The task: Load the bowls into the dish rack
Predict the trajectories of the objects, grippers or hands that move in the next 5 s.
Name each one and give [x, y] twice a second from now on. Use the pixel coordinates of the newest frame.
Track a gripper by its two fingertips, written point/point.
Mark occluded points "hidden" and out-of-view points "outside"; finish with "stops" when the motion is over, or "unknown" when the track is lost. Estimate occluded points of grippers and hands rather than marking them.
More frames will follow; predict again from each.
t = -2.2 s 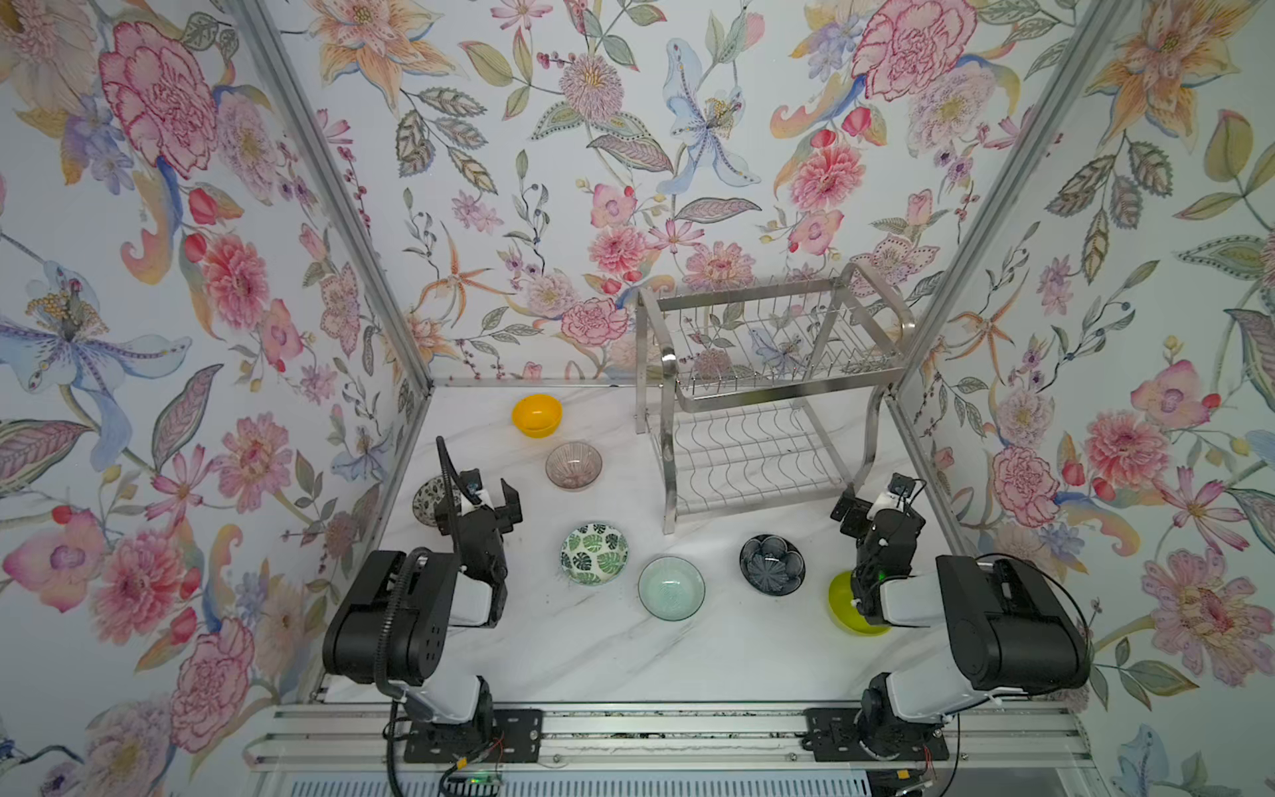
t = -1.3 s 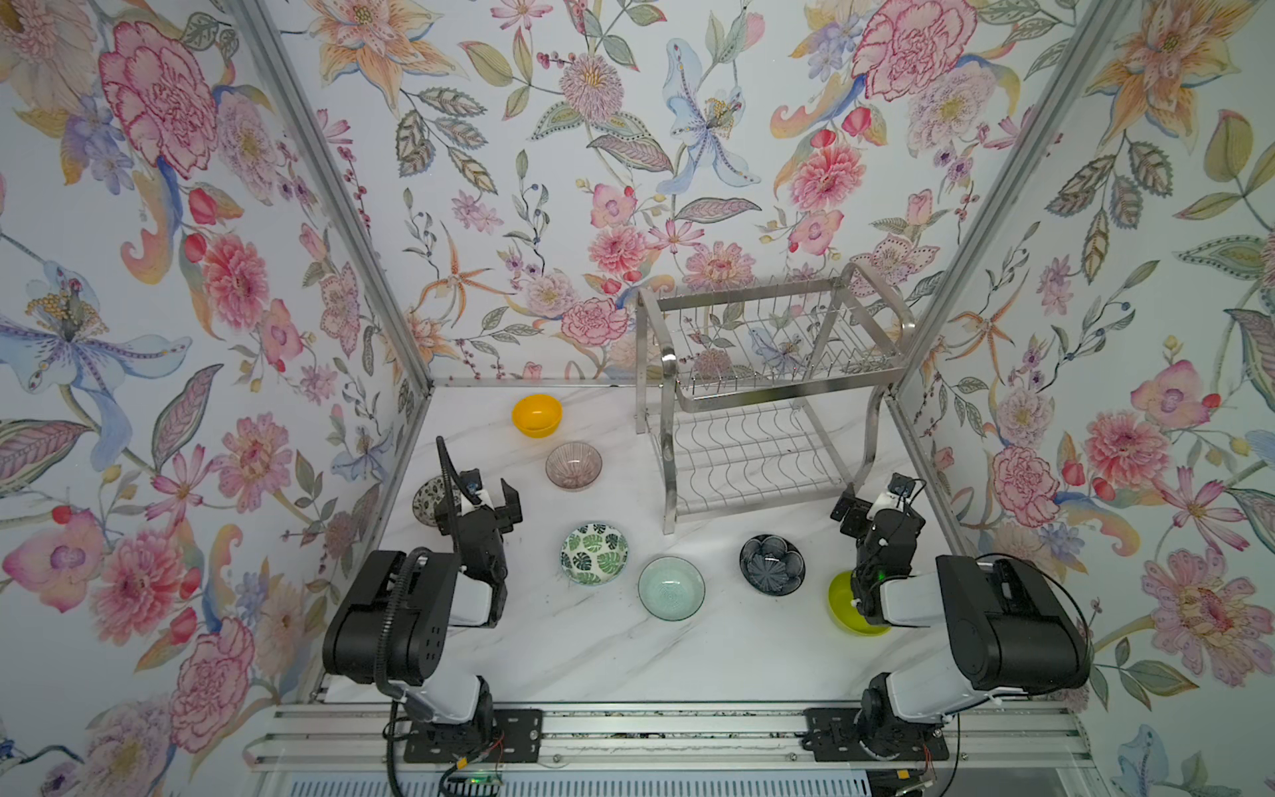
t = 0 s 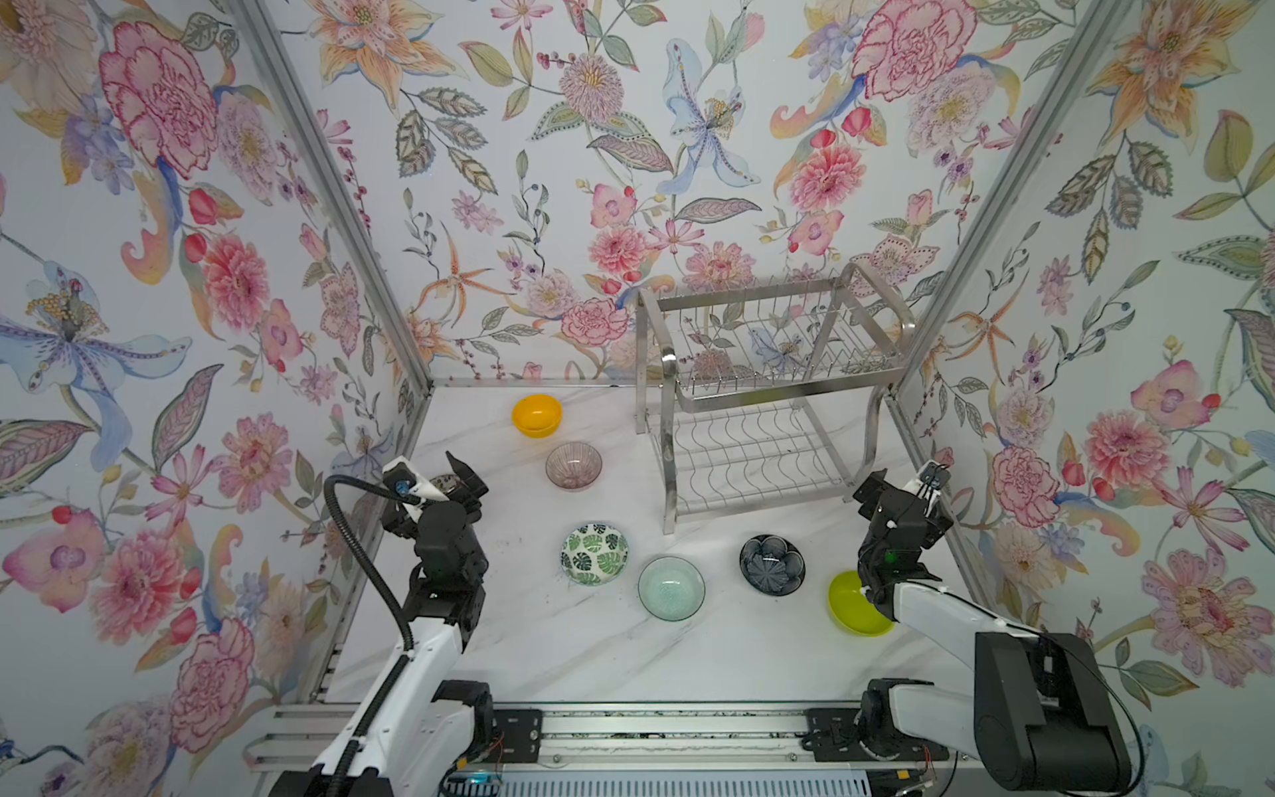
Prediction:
dark blue patterned bowl: [771, 564] [771, 564] [771, 564] [771, 564] [771, 564] [771, 564] [771, 564] [771, 564] [771, 564] [766, 558] [754, 542]
robot's left gripper: [398, 488]/[451, 455] [500, 491]/[547, 469] [541, 496]/[585, 474] [541, 504]/[584, 484] [536, 508]/[579, 488] [529, 510]/[571, 488] [530, 517]/[572, 495] [558, 516]/[601, 499] [624, 512]/[667, 505] [641, 515]/[683, 509] [636, 523]/[680, 517]
robot's right gripper: [885, 472]/[935, 503] [848, 465]/[895, 490] [706, 478]/[748, 473] [655, 473]/[686, 464] [647, 443]/[658, 441] [631, 420]/[640, 418] [626, 435]/[658, 426] [693, 464]/[743, 461] [782, 536]/[824, 548] [789, 566]/[812, 575] [777, 552]/[779, 553]

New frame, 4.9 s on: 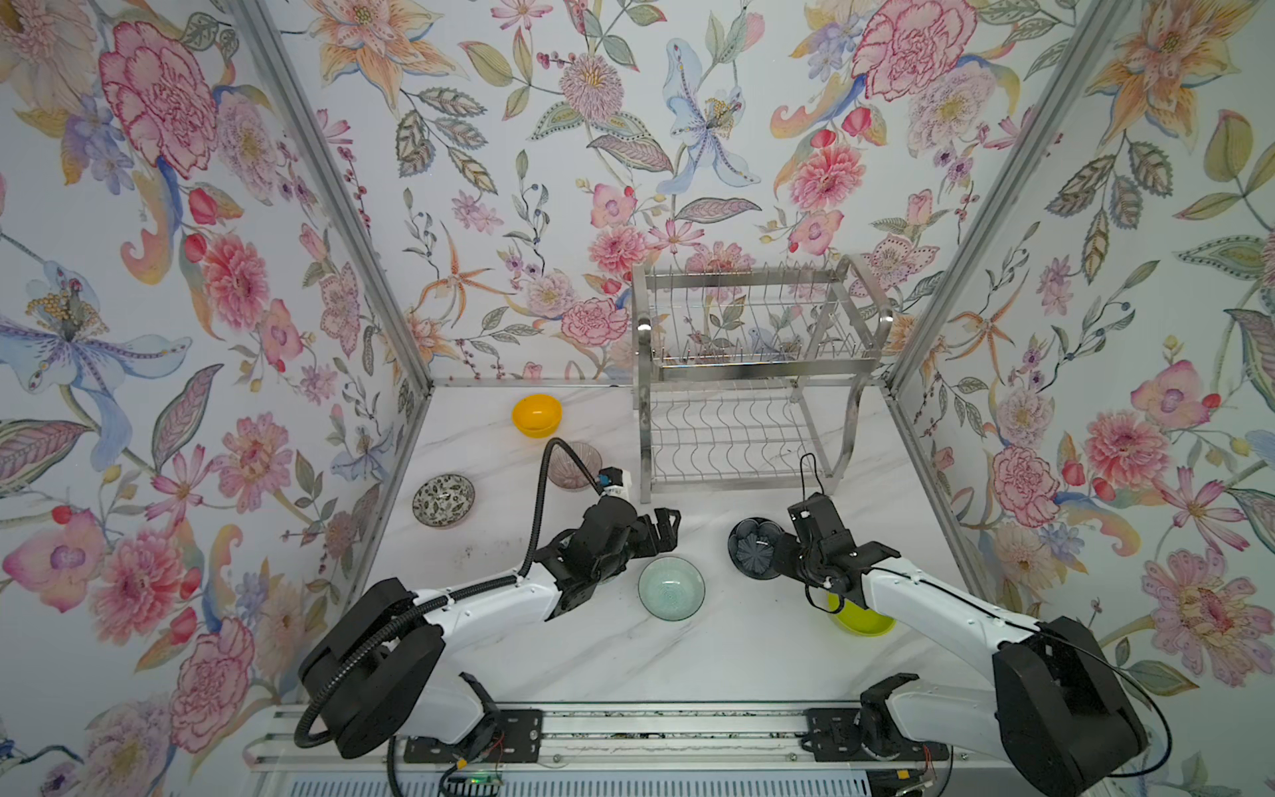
dark blue patterned bowl: [759, 548] [723, 504] [710, 490] [698, 478] [691, 476] [685, 476] [699, 472] stops
robot's left gripper: [636, 523]/[680, 517] [642, 516]/[681, 509] [657, 502]/[682, 499] [665, 493]/[681, 491] [666, 483]/[670, 482] [659, 482]/[662, 481] [666, 471]/[670, 471] stops
robot's right gripper: [781, 556]/[783, 556] [746, 508]/[748, 509] [723, 490]/[725, 490] [721, 479]/[723, 480] [714, 481]/[716, 481] [713, 449]/[738, 461] [726, 422]/[747, 456] [720, 425]/[723, 462] [712, 427]/[709, 457] [707, 426]/[704, 446] [705, 432]/[703, 443]

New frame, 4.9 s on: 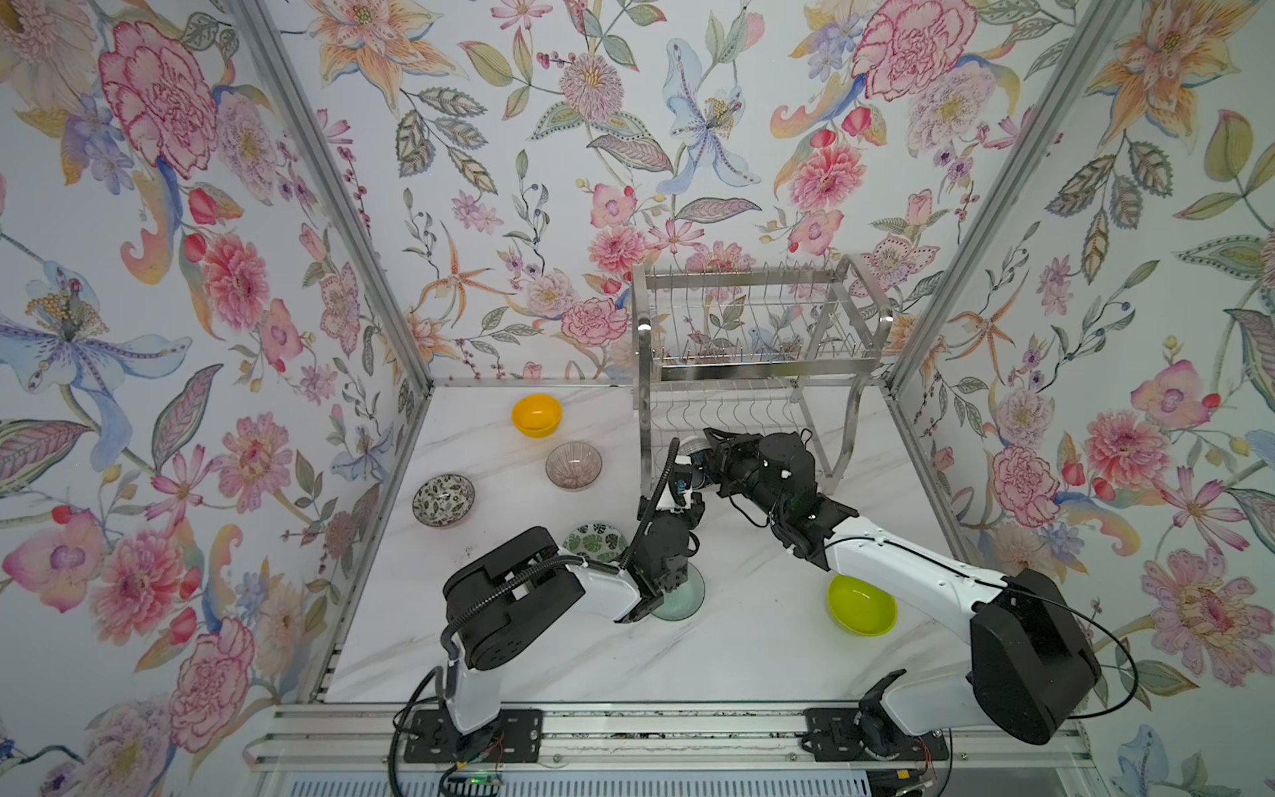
dark blue patterned bowl: [703, 466] [698, 464] [701, 459] [715, 452] [731, 450] [735, 448] [722, 435] [704, 411] [689, 399] [676, 395] [669, 397]
robot's left gripper: [671, 463]/[675, 464] [670, 465]/[673, 465] [666, 466]/[674, 467] [656, 466]/[690, 469] [615, 452]/[670, 452] [569, 465]/[611, 450] [579, 442]/[612, 417] [595, 432]/[621, 405] stops
robot's right gripper: [707, 429]/[704, 443] [698, 434]/[697, 438] [693, 433]/[692, 436] [706, 428]/[706, 431] [729, 434]/[730, 437] [722, 443]/[724, 444] [706, 438]/[708, 438] [699, 409]/[700, 410] [681, 402]/[682, 402] [671, 397]/[671, 397] [657, 397]/[658, 398]

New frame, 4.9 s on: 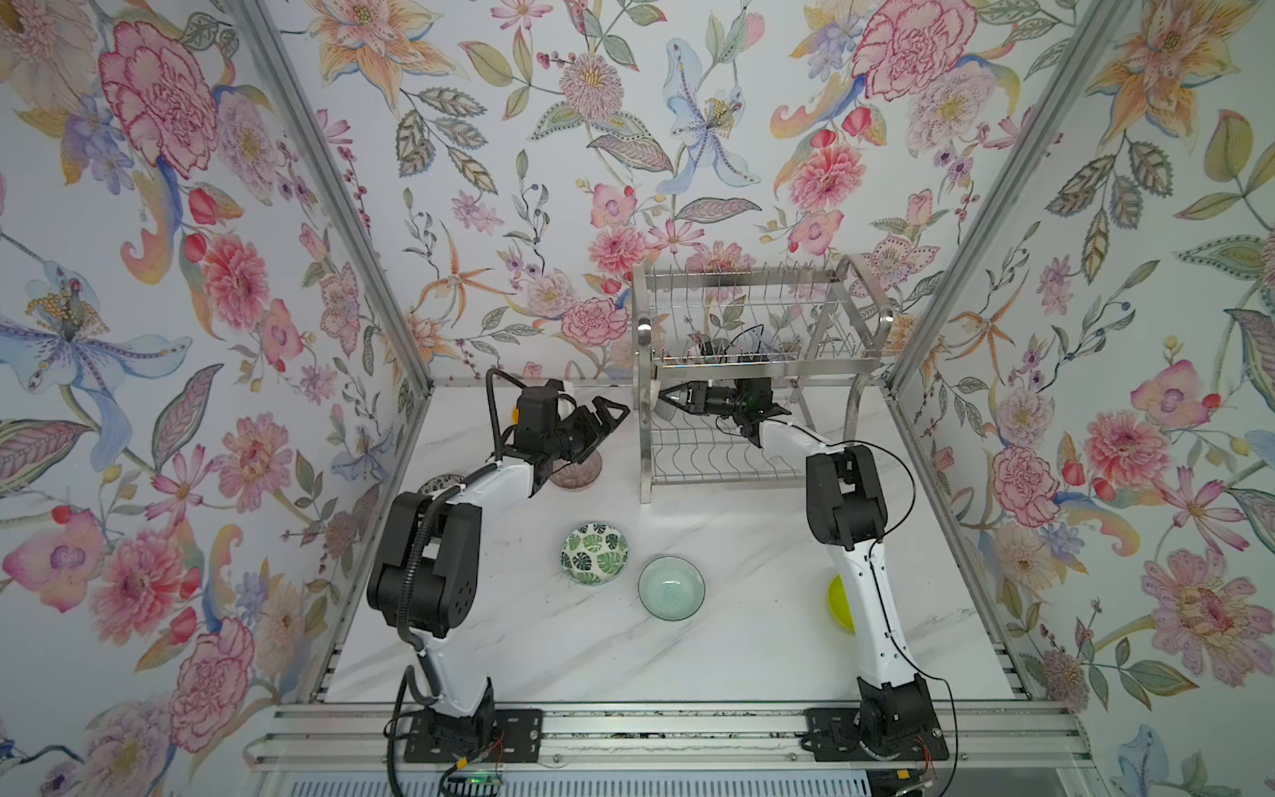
robot's left gripper: [603, 435]/[627, 409] [603, 435]/[627, 410] [603, 435]/[627, 410] [603, 435]/[627, 410] [603, 435]/[627, 410] [603, 435]/[627, 410] [602, 436]/[627, 411] [602, 438]/[627, 413] [599, 437]/[625, 412] [585, 428]/[610, 400] [576, 466]/[601, 438]
robot's right gripper: [659, 394]/[660, 394] [657, 399]/[658, 400] [656, 402]/[657, 402] [651, 405]/[654, 405] [650, 405]/[653, 405] [649, 405]/[653, 406] [654, 409]/[662, 411] [667, 403]/[676, 405] [688, 413]/[700, 417] [694, 436]/[713, 440] [693, 458]/[727, 466]

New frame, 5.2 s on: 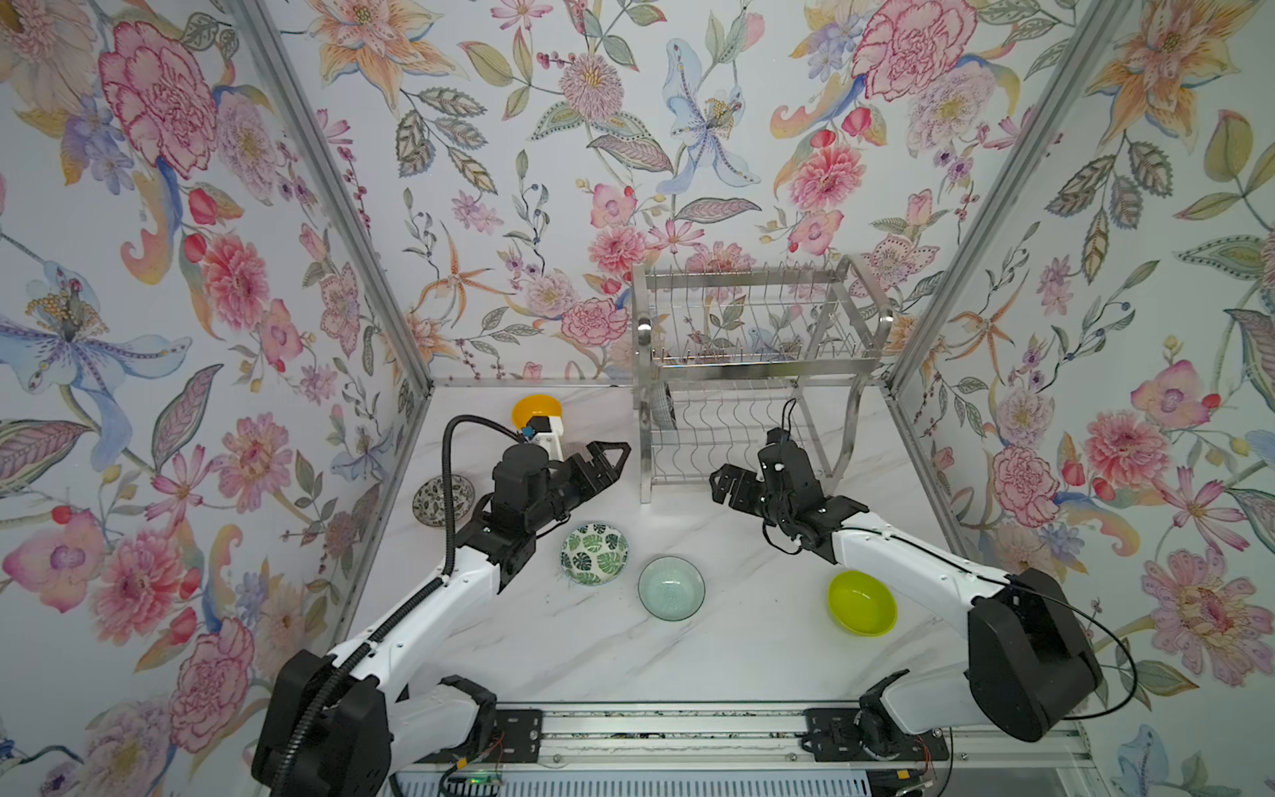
lime green bowl: [861, 602] [861, 602] [858, 601] [840, 590] [795, 564] [751, 537] [733, 526] [733, 526] [735, 526] [746, 532] [755, 514]
robot's left gripper: [598, 469]/[628, 447] [663, 494]/[698, 487] [680, 502]/[715, 497] [670, 498]/[706, 493] [620, 490]/[653, 478] [614, 495]/[647, 482] [617, 502]/[651, 489] [635, 511]/[670, 498] [647, 511]/[682, 498] [657, 515]/[696, 502] [669, 497]/[712, 488]
robot's right gripper: [712, 477]/[754, 490] [793, 541]/[839, 567] [819, 581]/[843, 597] [804, 570]/[805, 571] [721, 527]/[723, 527] [696, 524]/[711, 525] [726, 492]/[774, 504] [751, 516]/[788, 531] [751, 533]/[765, 539] [766, 544]/[769, 545] [777, 519]/[780, 520]

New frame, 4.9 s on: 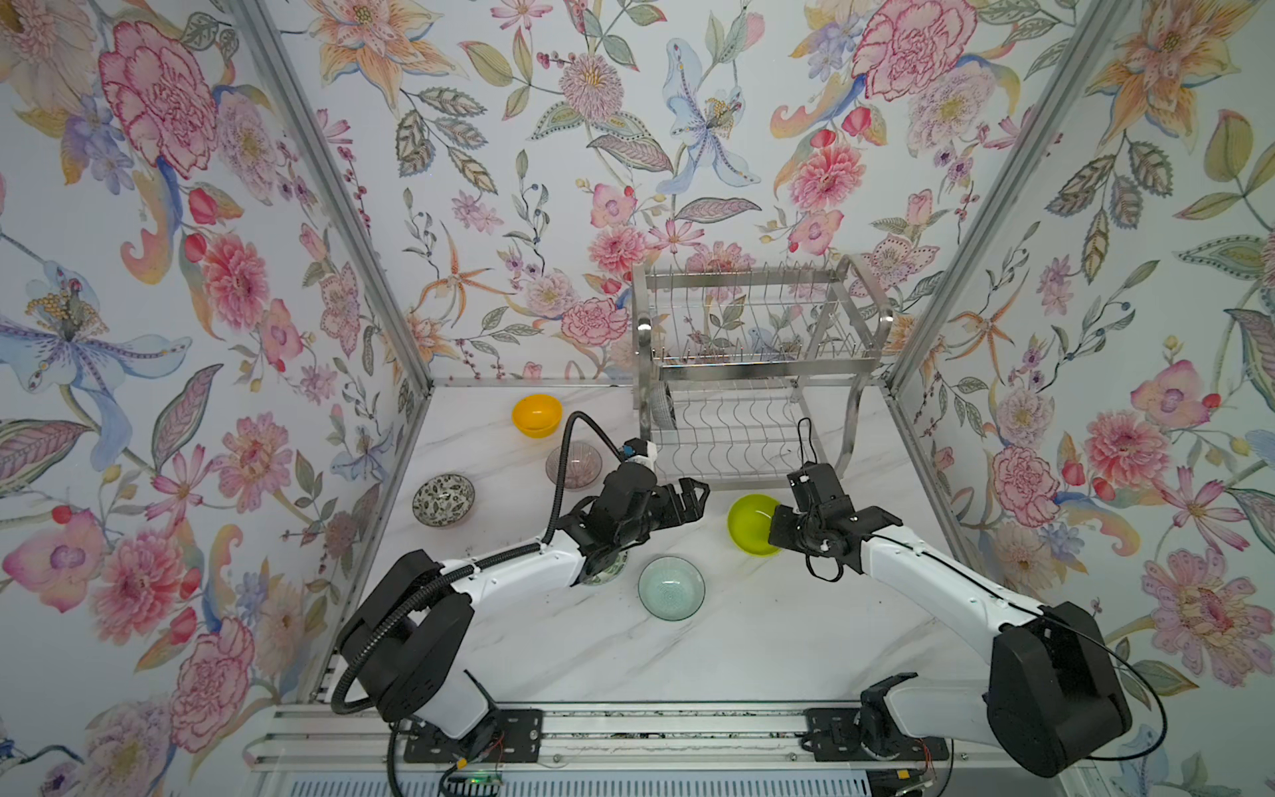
lime green bowl: [757, 524] [749, 476] [742, 456] [730, 458] [724, 455] stops
robot's left gripper: [668, 499]/[709, 490] [688, 484]/[731, 479] [698, 468]/[727, 465] [704, 463]/[710, 462] [705, 462]/[709, 462] [686, 444]/[691, 443] [686, 457]/[690, 457] stops
robot's right gripper: [778, 529]/[781, 530] [769, 479]/[771, 480] [762, 458]/[764, 458] [748, 465]/[752, 466] [738, 449]/[766, 464] [782, 423]/[801, 459] [796, 423]/[787, 469] [764, 430]/[751, 462] [751, 421]/[740, 442] [736, 423]/[730, 435] [726, 422]/[725, 425]

